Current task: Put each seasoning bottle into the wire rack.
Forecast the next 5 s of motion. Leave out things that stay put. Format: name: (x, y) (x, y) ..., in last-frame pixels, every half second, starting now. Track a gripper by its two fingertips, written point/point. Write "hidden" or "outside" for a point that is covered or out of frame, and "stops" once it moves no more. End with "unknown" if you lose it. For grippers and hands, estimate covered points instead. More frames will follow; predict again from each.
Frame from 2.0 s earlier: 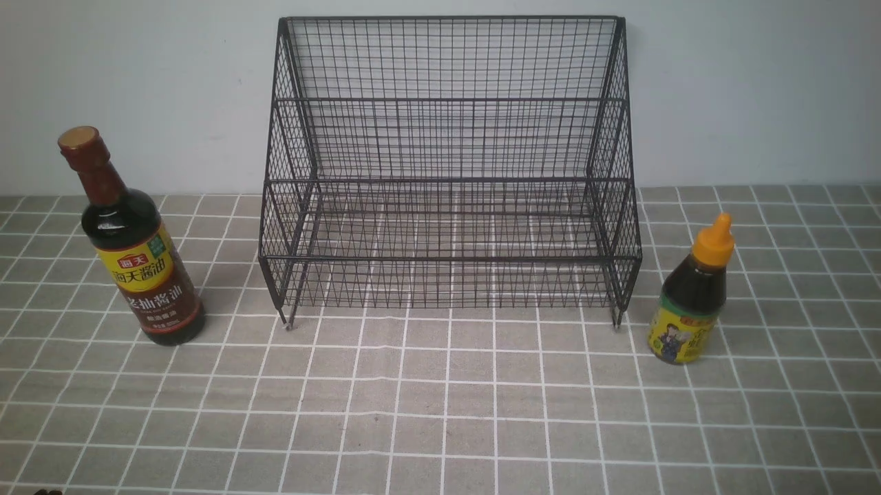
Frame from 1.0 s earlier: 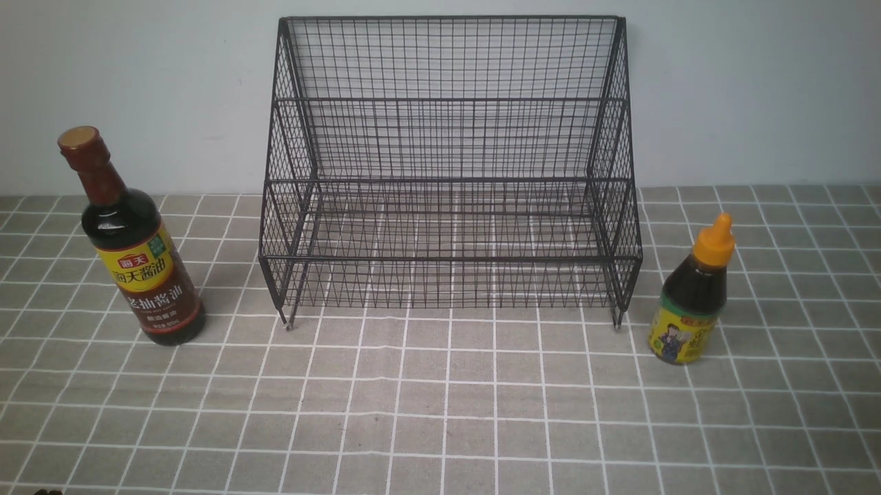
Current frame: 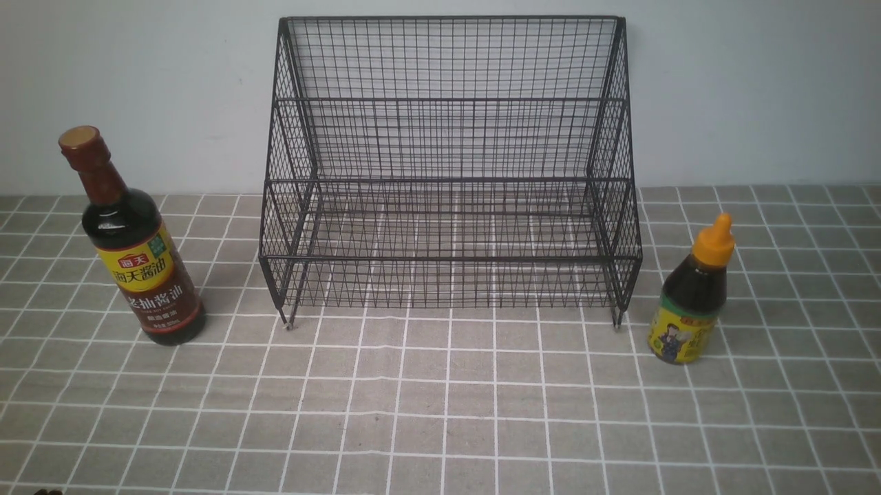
small sauce bottle with orange cap: (692, 296) (706, 263) (719, 230) (732, 197) (656, 205) (580, 213) (569, 225) stops
robot's left gripper: outside outside outside outside outside outside outside outside outside outside (75, 368)/(75, 368)
robot's right gripper: outside (756, 239)/(792, 230) (683, 262)/(733, 250) (734, 158)/(770, 148) (615, 77)/(649, 63) (563, 176)/(591, 162) (549, 192)/(590, 173) (619, 41)/(683, 14) outside outside outside

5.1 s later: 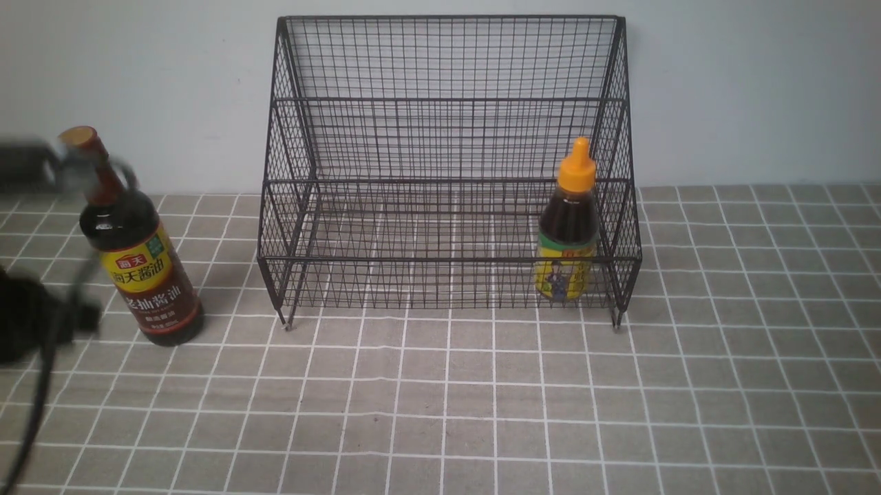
tall soy sauce bottle: (135, 245) (135, 245) (135, 245) (132, 246) (121, 218) (142, 70) (266, 40) (298, 110) (314, 144) (328, 147) (328, 147)
robot's left gripper: (35, 320)/(35, 320) outside outside/(64, 104) (20, 144)/(82, 137) (25, 133)/(62, 130) outside outside outside (248, 2)/(293, 3) outside (50, 96)/(50, 96)

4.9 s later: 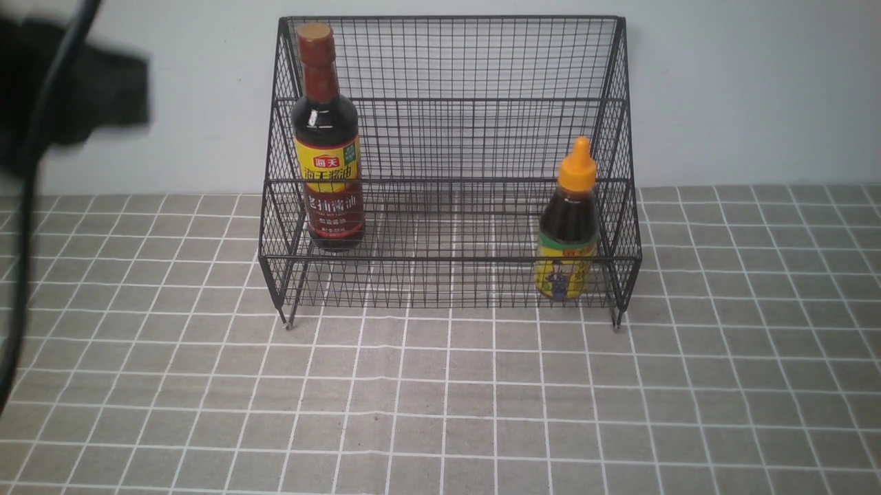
robot's left gripper: (81, 18)/(81, 18) outside outside (7, 494)/(7, 494) outside stops

